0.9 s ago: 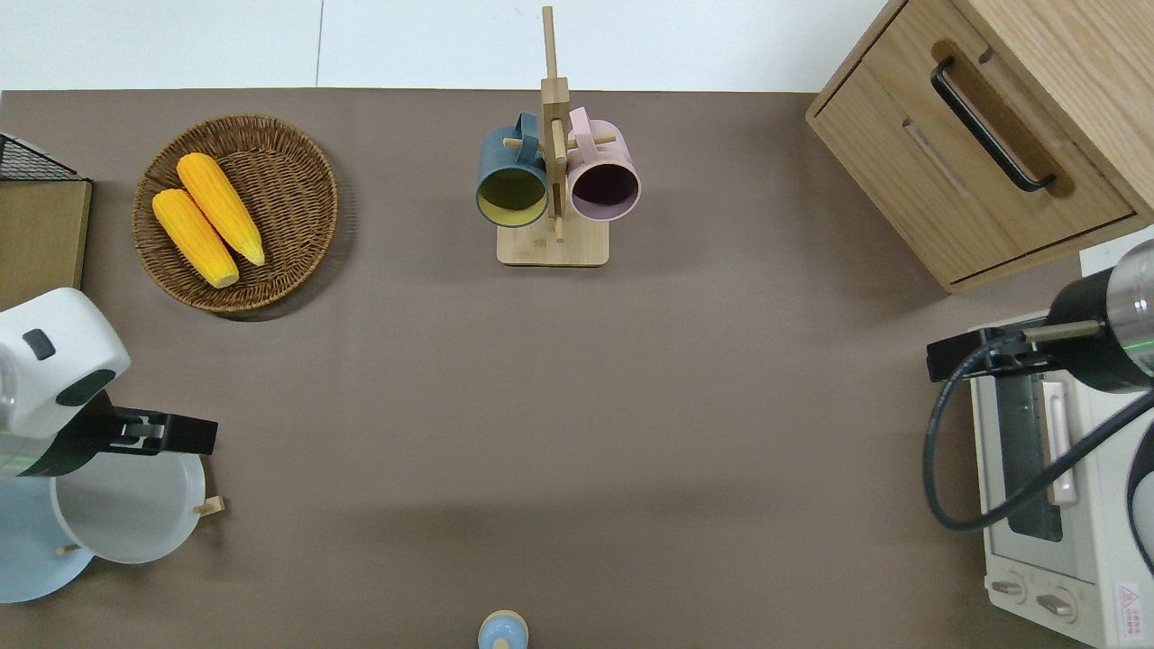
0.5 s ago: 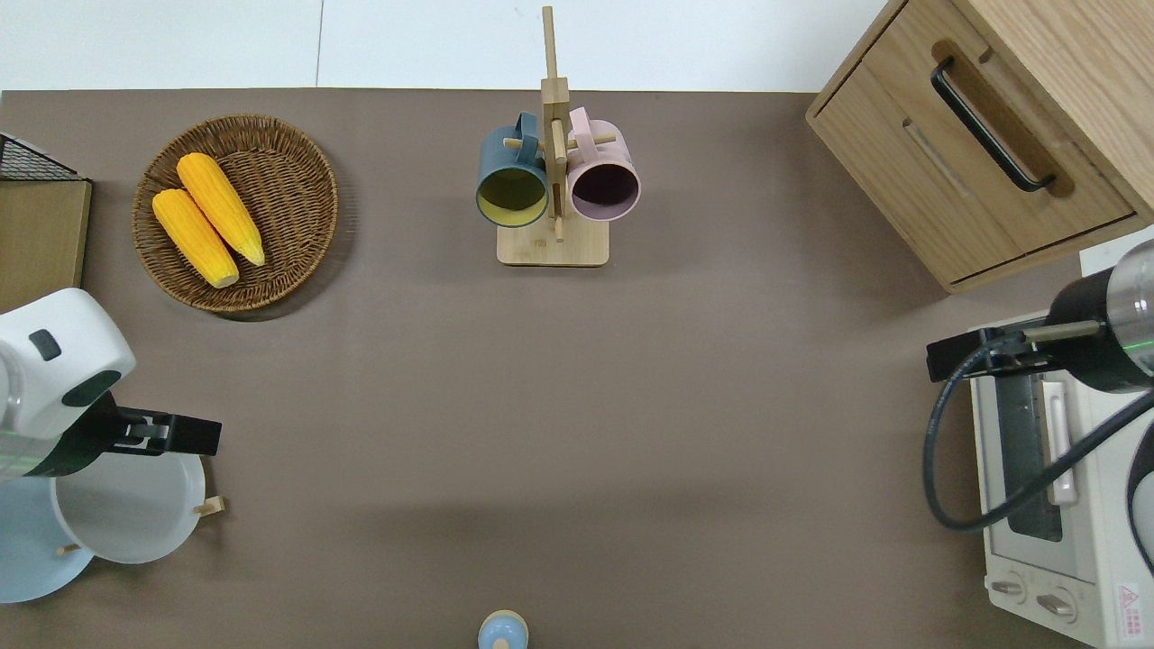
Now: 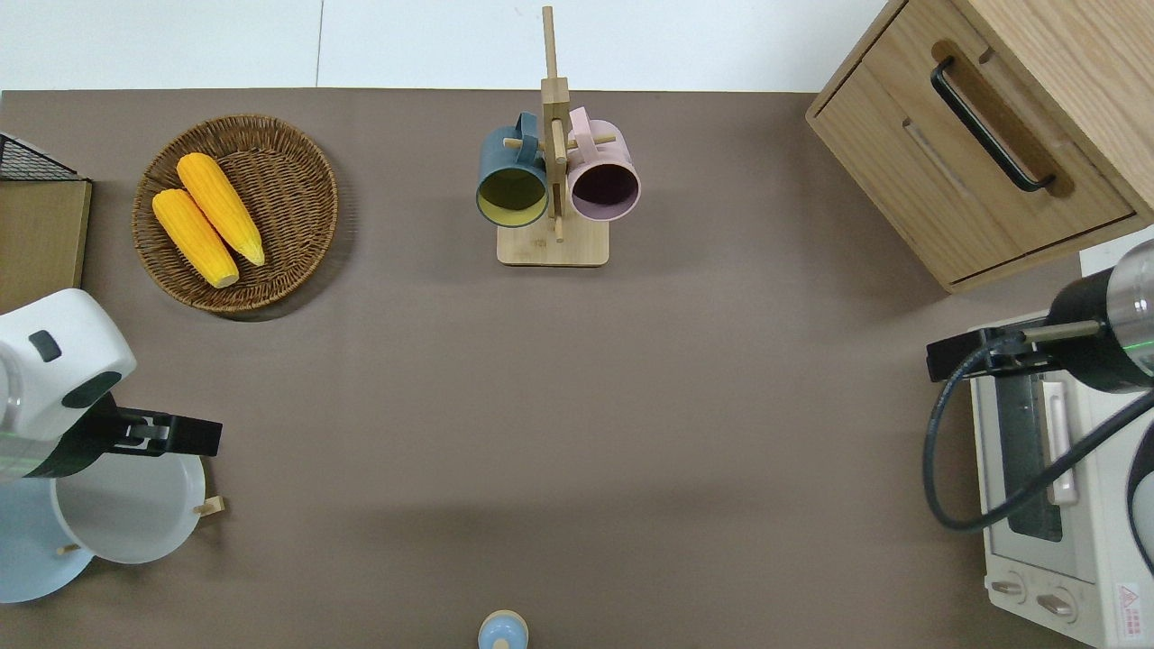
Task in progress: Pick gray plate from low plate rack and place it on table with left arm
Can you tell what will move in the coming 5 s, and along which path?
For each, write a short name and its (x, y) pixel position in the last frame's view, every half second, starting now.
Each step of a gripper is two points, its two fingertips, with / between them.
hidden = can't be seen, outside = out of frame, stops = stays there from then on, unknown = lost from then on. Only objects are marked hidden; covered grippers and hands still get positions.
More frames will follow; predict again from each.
gray plate: (130, 485) (130, 485) (130, 485) (130, 485) (130, 485) (130, 485) (130, 485) (131, 484) (127, 482) (109, 473) (69, 460)
robot's left gripper: (213, 442)/(117, 436) (198, 445)/(100, 440) (89, 459)/outside (56, 481)/outside (90, 497)/(2, 510) (119, 496)/(36, 508) (136, 498)/(58, 509) (119, 502)/(90, 505) (109, 501)/(102, 502) (95, 489)/(88, 490) (39, 478)/(31, 479)

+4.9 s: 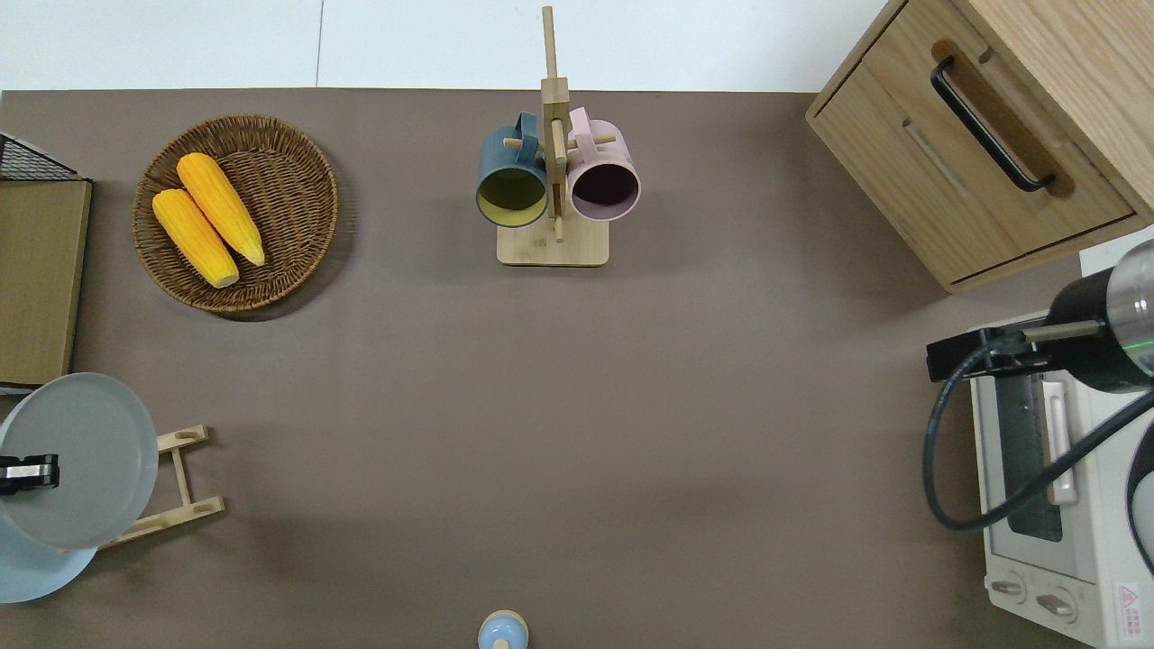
gray plate: (76, 460) (52, 461) (125, 459) (202, 454) (264, 443) (306, 449) (330, 462) (346, 467) (359, 466) (372, 464) (377, 462)
robot's left gripper: (53, 480)/(45, 481) (16, 482)/(7, 483) (86, 483)/(79, 485) (180, 473)/(175, 475) (244, 460)/(239, 462) (288, 465)/(283, 467) (318, 476)/(314, 477) (327, 479)/(323, 480) (333, 478)/(323, 480) (344, 471)/(295, 477) (331, 453)/(281, 459)

